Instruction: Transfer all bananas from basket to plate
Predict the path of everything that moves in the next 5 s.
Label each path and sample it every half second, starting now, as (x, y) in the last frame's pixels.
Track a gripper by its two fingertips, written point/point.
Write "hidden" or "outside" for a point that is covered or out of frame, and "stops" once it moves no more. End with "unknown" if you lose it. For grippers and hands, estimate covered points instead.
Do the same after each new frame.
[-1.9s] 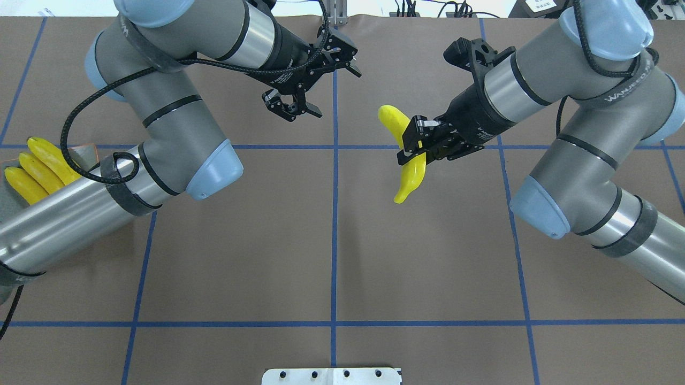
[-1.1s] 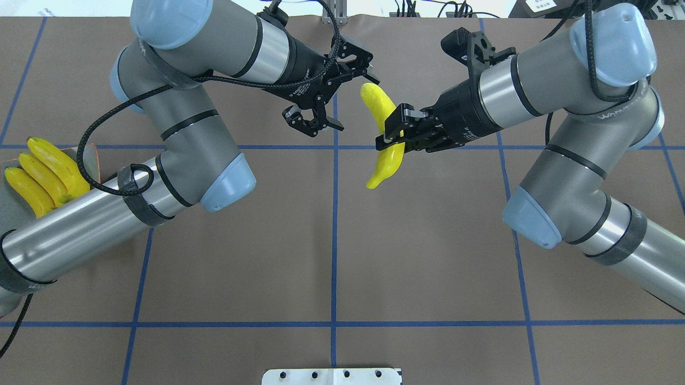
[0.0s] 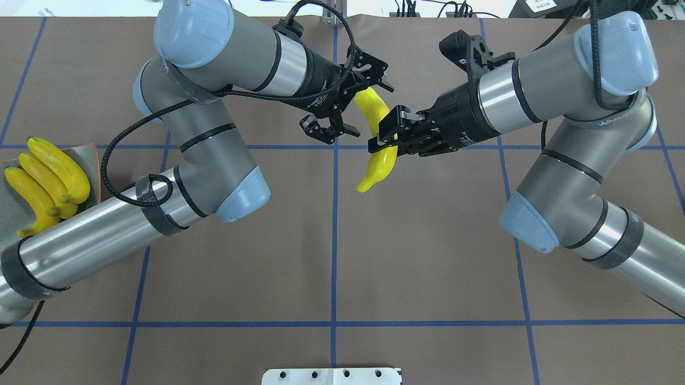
yellow banana: (380, 139) (379, 141) (379, 143) (381, 148) (308, 159) (199, 169) (116, 181) (32, 194) (1, 200) hidden hidden
robot's left gripper: (357, 131)/(389, 90) (364, 130)/(390, 96) (373, 125)/(387, 106) (375, 128)/(388, 111) (309, 140)/(321, 124) (196, 151)/(211, 139) (82, 172)/(100, 164) (4, 180)/(27, 173) outside/(8, 188) outside outside
robot's right gripper: (370, 148)/(385, 153) (368, 147)/(383, 152) (368, 147)/(383, 152) (365, 141)/(396, 152) (395, 142)/(427, 154) (425, 136)/(456, 150) (438, 134)/(468, 149) (437, 135)/(467, 150) (429, 141)/(460, 154) (422, 144)/(453, 157) (421, 145)/(452, 157)

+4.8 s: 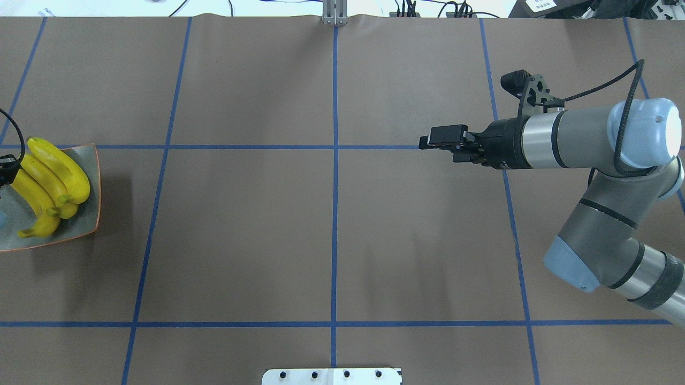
robot's left gripper: outside outside outside/(5, 192) outside/(8, 193) outside/(16, 195) outside/(26, 183) outside/(22, 159) outside outside outside outside
robot's right gripper: (421, 144)/(452, 156) (422, 146)/(453, 158) (422, 147)/(453, 159) (422, 147)/(453, 160) (422, 148)/(453, 160) (422, 149)/(453, 161) (431, 148)/(462, 160) (497, 136)/(528, 148) (609, 138)/(640, 146) (682, 137)/outside outside

